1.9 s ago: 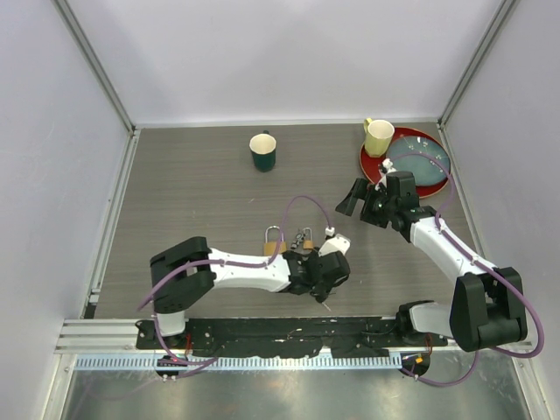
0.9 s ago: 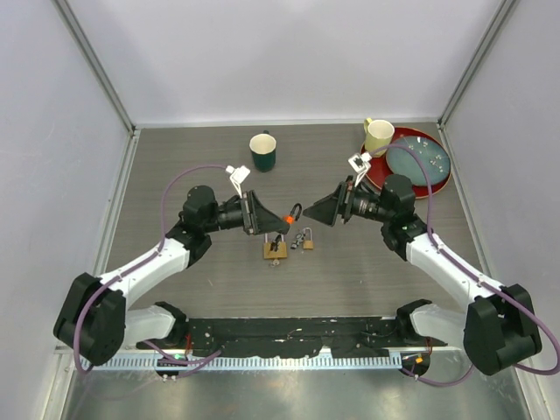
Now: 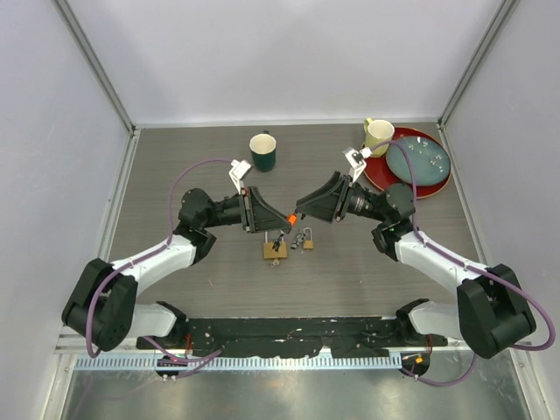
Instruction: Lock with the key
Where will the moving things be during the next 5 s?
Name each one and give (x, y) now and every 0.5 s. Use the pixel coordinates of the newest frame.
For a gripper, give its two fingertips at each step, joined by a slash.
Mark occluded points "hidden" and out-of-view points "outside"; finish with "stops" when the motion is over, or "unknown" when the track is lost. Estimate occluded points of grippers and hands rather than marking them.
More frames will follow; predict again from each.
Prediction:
black-headed keys: (278, 241) (280, 241) (282, 240) (285, 238) (288, 237) (290, 239) (289, 242) (289, 242) (286, 242) (279, 242) (273, 239)
robot's left gripper: (291, 221)/(290, 222) (291, 220)/(290, 222) (285, 210)/(291, 215) (292, 219)/(304, 227) (303, 224)/(307, 227) (304, 226)/(307, 229) (303, 228)/(306, 231) (305, 225)/(307, 229) (307, 225)/(308, 229) (301, 224)/(303, 227) (296, 222)/(297, 225)
robot's right gripper: (297, 207)/(297, 202) (296, 207)/(296, 207) (297, 206)/(297, 205) (299, 203)/(300, 203) (301, 201)/(301, 201) (300, 202)/(305, 198) (304, 199)/(308, 193) (301, 197)/(302, 195) (301, 197)/(302, 196) (305, 199)/(305, 198) (309, 206)/(309, 205)

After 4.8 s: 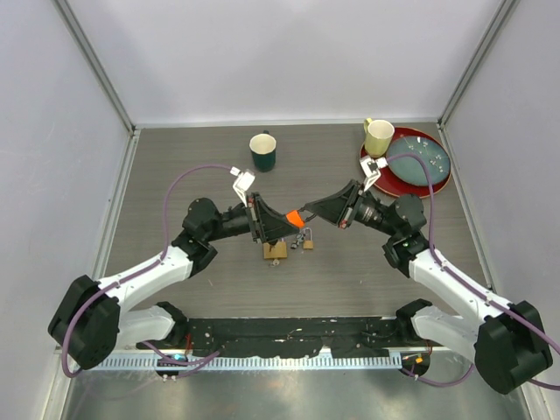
orange and black padlock: (297, 219) (297, 220) (297, 222) (289, 215) (281, 221) (282, 221) (282, 219) (281, 217) (280, 215) (279, 208) (281, 210)
black-headed keys: (273, 241) (273, 236) (273, 235) (264, 228) (257, 234) (259, 234) (259, 233) (258, 231) (257, 229) (257, 221) hidden
robot's left gripper: (296, 222)/(297, 225) (295, 222)/(296, 225) (295, 222)/(296, 225) (285, 217)/(288, 220) (276, 225)/(278, 230) (280, 222)/(281, 227) (280, 222)/(281, 227) (280, 219)/(281, 224) (279, 217)/(280, 222) (280, 210)/(281, 214) (280, 210)/(282, 214)
robot's right gripper: (307, 204)/(308, 204) (311, 210)/(311, 210) (312, 214)/(312, 214) (313, 204)/(322, 195) (304, 215)/(307, 207) (299, 222)/(299, 215) (298, 220)/(298, 218) (295, 219)/(295, 218) (290, 219)/(290, 217) stops

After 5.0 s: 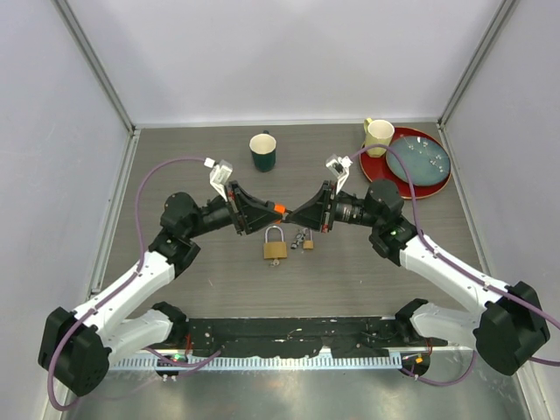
orange and black padlock: (281, 210) (280, 213) (280, 211) (281, 210) (280, 210) (285, 205) (286, 213) (283, 222) (280, 218) (277, 213) (274, 208)
black-headed keys: hidden hidden hidden (263, 228) (264, 229) (271, 221) (273, 232) (271, 245) (271, 241) (270, 238) (270, 234)
robot's left gripper: (280, 210)/(282, 215) (279, 215)/(281, 219) (281, 215)/(283, 219) (284, 217)/(285, 221) (283, 218)/(285, 221) (267, 224)/(279, 236) (260, 200)/(278, 221) (280, 224)/(288, 237) (285, 226)/(288, 230) (282, 218)/(285, 222) (282, 213)/(284, 217)
robot's right gripper: (286, 217)/(287, 215) (289, 214)/(289, 213) (291, 205)/(291, 204) (290, 201)/(290, 200) (287, 197)/(288, 196) (294, 190)/(295, 189) (288, 208)/(289, 207) (284, 212)/(284, 210) (282, 204)/(283, 202) (280, 194)/(283, 183) (267, 197)/(267, 194)

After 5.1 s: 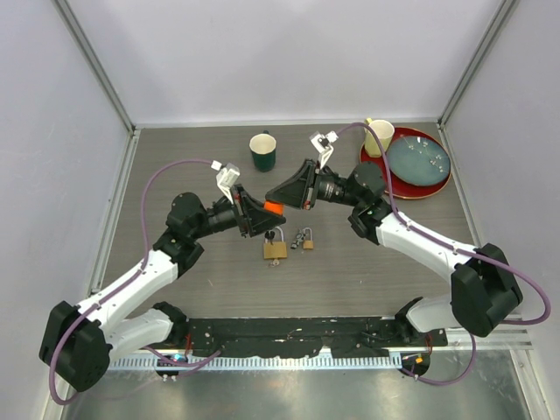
orange and black padlock: (274, 207) (274, 208) (275, 211) (275, 211) (275, 209) (275, 207) (276, 209) (280, 198) (285, 211) (316, 225) (328, 236)
black-headed keys: (270, 234) (270, 233) (272, 237) (271, 235) (271, 234) (270, 232) (271, 234) (272, 251) (270, 252) (271, 250) (284, 247)
robot's left gripper: (282, 213)/(285, 217) (281, 209)/(287, 219) (266, 212)/(278, 228) (268, 225)/(279, 239) (277, 232)/(281, 240) (279, 239)/(280, 241) (277, 244)/(277, 246) (278, 257)/(279, 259) (275, 253)/(276, 255) (275, 252)/(276, 253) (291, 248)/(293, 249)
robot's right gripper: (266, 195)/(267, 194) (266, 196)/(266, 195) (268, 198)/(268, 197) (268, 198)/(268, 197) (268, 196)/(268, 195) (268, 194)/(268, 194) (270, 194)/(270, 193) (276, 180)/(276, 180) (278, 197)/(279, 196) (310, 217)/(311, 217) (324, 233)/(325, 233)

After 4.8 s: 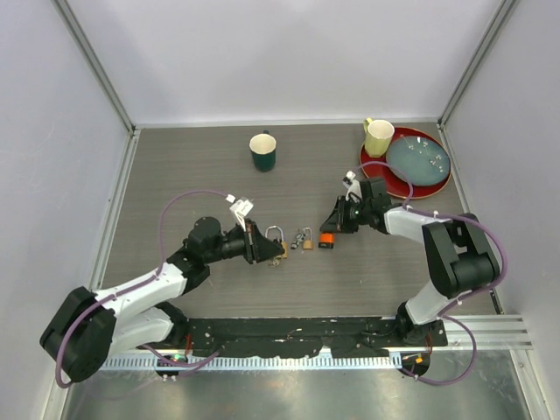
black-headed keys: (277, 248) (294, 247) (299, 248) (306, 245) (312, 243) (319, 241) (320, 241) stops
robot's left gripper: (282, 248)/(284, 249) (299, 250)/(300, 251) (304, 252)/(305, 253) (312, 244)/(314, 245) (324, 241)/(326, 242) (321, 240)/(325, 241) (315, 233)/(330, 238) (303, 217)/(323, 223) (252, 225)/(277, 231) (242, 235)/(263, 236) (263, 232)/(273, 233)
robot's right gripper: (322, 229)/(324, 230) (328, 228)/(330, 229) (330, 226)/(340, 229) (334, 228)/(348, 231) (336, 235)/(349, 239) (337, 230)/(350, 233) (338, 227)/(352, 230) (334, 222)/(354, 226) (321, 224)/(341, 227) (302, 225)/(318, 226) (302, 225)/(318, 226)

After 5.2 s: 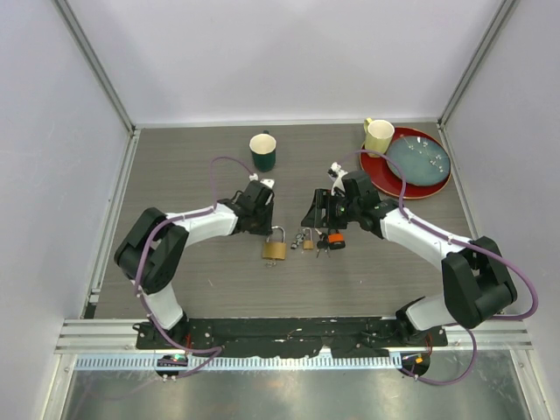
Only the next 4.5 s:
large brass padlock: (275, 245) (270, 253) (270, 258) (275, 258) (278, 257) (279, 257) hidden hidden hidden (282, 283)
robot's left gripper: (269, 231)/(270, 231) (260, 240)/(261, 240) (263, 242)/(264, 243) (270, 239)/(270, 239) (260, 242)/(276, 248) (267, 251)/(289, 264) (266, 254)/(284, 264) (257, 272)/(275, 282) (265, 275)/(283, 286) (272, 282)/(289, 295)
robot's right gripper: (303, 224)/(319, 225) (299, 223)/(316, 223) (277, 242)/(291, 236) (272, 243)/(286, 237) (274, 232)/(290, 225) (291, 213)/(310, 209) (293, 217)/(312, 213) (284, 240)/(301, 237) (292, 272)/(305, 274) (286, 272)/(294, 274)

